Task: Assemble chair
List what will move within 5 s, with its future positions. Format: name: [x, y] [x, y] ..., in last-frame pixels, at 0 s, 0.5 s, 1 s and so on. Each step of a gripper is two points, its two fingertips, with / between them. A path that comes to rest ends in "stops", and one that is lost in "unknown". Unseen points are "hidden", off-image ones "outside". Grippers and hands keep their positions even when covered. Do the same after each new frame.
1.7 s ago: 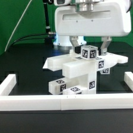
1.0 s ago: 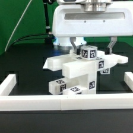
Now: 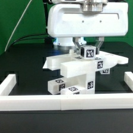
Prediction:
white cube nut with tags: [89, 53] [87, 53] [86, 54] [87, 54] [88, 54] [88, 54] [88, 54] [88, 54] [88, 54] [86, 54] [84, 55]
gripper: [83, 55]/[93, 54] [83, 55]/[93, 55] [84, 55]/[92, 56] [84, 55]/[92, 56] [76, 55]/[101, 55] [75, 56]/[99, 54] [77, 55]/[96, 52] [82, 54]/[92, 53] [81, 54]/[92, 54] [80, 54]/[89, 55] [78, 53]/[91, 55]

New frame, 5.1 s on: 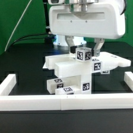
white cube nut with tags: [84, 55] [84, 55] [84, 55] [84, 55] [83, 55] [80, 55] [78, 55] [78, 56] [79, 56] [79, 56] [78, 56]
gripper: [77, 53]/[91, 55] [69, 53]/[94, 53] [72, 55]/[95, 53] [73, 55]/[94, 53] [79, 54]/[90, 54] [75, 54]/[86, 55] [76, 54]/[84, 56] [74, 54]/[87, 56] [69, 54]/[94, 55] [65, 56]/[90, 55] [68, 56]/[83, 56]

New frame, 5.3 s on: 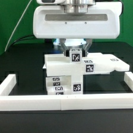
white chair assembly: [80, 72] [79, 72] [79, 72] [79, 72] [79, 73] [79, 73] [79, 73] [79, 73] [77, 73] [74, 73] [77, 74]
white cube nut with tags: [76, 56] [75, 56] [74, 56] [73, 57] [73, 57] [73, 57] [73, 57] [73, 57] [69, 58] [66, 58] [66, 58]
gripper: [70, 56]/[81, 56] [71, 56]/[80, 57] [73, 56]/[80, 57] [73, 56]/[74, 58] [77, 56]/[75, 59] [76, 54]/[85, 58] [69, 56]/[88, 58] [65, 56]/[87, 57] [68, 57]/[77, 58] [65, 57]/[69, 59] [67, 57]/[67, 59]

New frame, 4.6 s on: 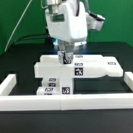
white chair assembly: [73, 74] [77, 74] [81, 75] [83, 75] [89, 76] stops
white cube nut with tags: [65, 58] [67, 58] [67, 58] [65, 58] [72, 58] stops
gripper: [65, 57]/[68, 59] [68, 57]/[67, 59] [71, 58]/[67, 59] [69, 58]/[60, 60] [77, 58]/[69, 60] [84, 55]/[71, 59] [81, 51]/[83, 54] [70, 50]/[88, 51] [65, 52]/[90, 52] [59, 54]/[86, 52] [55, 57]/[79, 53]

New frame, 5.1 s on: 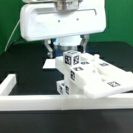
white chair assembly: [89, 77] [92, 88] [83, 91] [78, 88] [77, 82] [77, 78] [77, 77] [77, 76] [77, 76] [77, 76] [76, 77]
white cube nut with tags: [72, 58] [74, 64] [67, 66] [66, 64] [69, 58] [70, 55] [70, 55] [70, 55] [70, 55] [70, 55] [69, 55]
gripper: [55, 57]/[78, 53] [65, 55]/[69, 55] [67, 55]/[67, 55] [66, 55]/[79, 55] [57, 64]/[81, 63] [58, 66]/[80, 64] [60, 66]/[82, 63] [58, 52]/[82, 49] [62, 52]/[76, 50] [64, 52]/[74, 51] [62, 51]/[73, 52]

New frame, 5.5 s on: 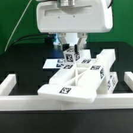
white chair assembly: [79, 77] [87, 78] [95, 78] [81, 78] [69, 78] [68, 78] [70, 79] [72, 80] [84, 84] [90, 87] [94, 89]
white cube nut with tags: [72, 55] [79, 56] [86, 56] [73, 55] [61, 54] [60, 55] [62, 56] [63, 57] [74, 59] [78, 62] [79, 65]
gripper: [67, 51]/[76, 52] [78, 51]/[86, 52] [87, 51]/[96, 52] [66, 48]/[76, 50] [56, 50]/[66, 52] [56, 49]/[66, 51] [59, 51]/[69, 52] [59, 51]/[69, 52] [73, 54]/[84, 55] [72, 53]/[84, 55] [63, 32]/[89, 31]

